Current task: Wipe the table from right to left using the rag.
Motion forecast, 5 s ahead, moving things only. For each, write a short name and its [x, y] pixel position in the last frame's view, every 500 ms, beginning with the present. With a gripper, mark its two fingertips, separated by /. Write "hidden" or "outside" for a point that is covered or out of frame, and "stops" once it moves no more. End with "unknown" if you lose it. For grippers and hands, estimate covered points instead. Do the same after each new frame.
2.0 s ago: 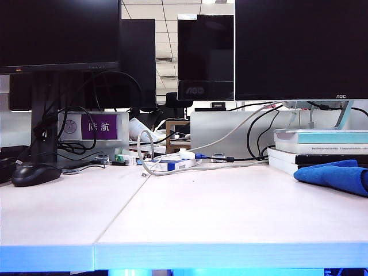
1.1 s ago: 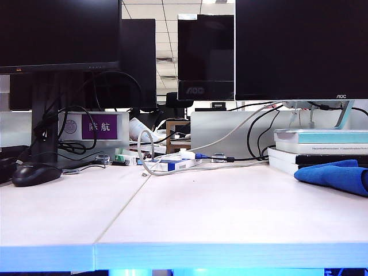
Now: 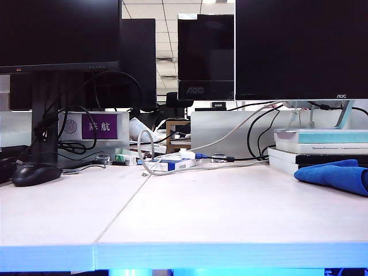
blue rag: [351, 179] [351, 179] [351, 179] [351, 179] [353, 181] [352, 184] [324, 188] [295, 191] [264, 193] [223, 196] [195, 197]
robot's right gripper: outside [359, 88]/[359, 88] [367, 137]/outside [348, 165]/[362, 164] [360, 185]/[362, 185] outside [332, 192]/[333, 192] [290, 193]/[290, 193] [256, 195]/[257, 195] [216, 201]/[216, 201] [192, 206]/[192, 206]

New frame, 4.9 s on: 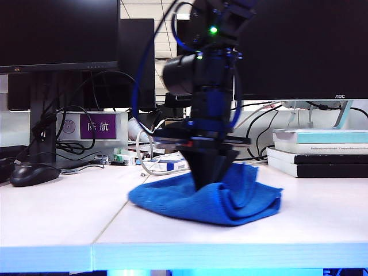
blue rag: [207, 197] [156, 196] [120, 197] [95, 198] [68, 200] [39, 202] [18, 203] [12, 203] [13, 204] [17, 205] [20, 204]
robot's right gripper: [198, 208]/[199, 208] [155, 193]/[155, 193] [124, 201]/[124, 201] [93, 203]/[94, 203] [72, 203]/[72, 203] [19, 207]/[20, 207] outside outside outside outside/[2, 201] outside/[13, 169]

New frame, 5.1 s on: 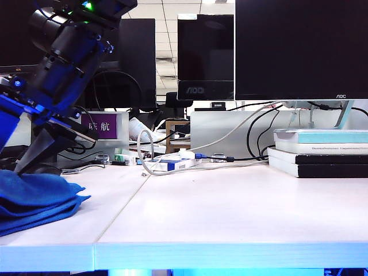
robot's left gripper: outside outside outside outside outside outside outside [2, 108]/[2, 108] outside outside outside
robot's right gripper: outside/[14, 171] outside/[15, 171] outside/[16, 172] outside/[16, 172] outside/[14, 172] outside/[9, 168] [19, 79]/[33, 88] outside outside outside outside

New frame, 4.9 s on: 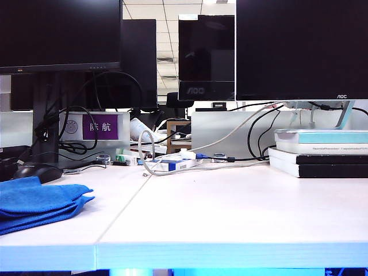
robot's right gripper: outside outside outside outside [294, 82]/[294, 82] [336, 70]/[336, 70] outside outside outside stops

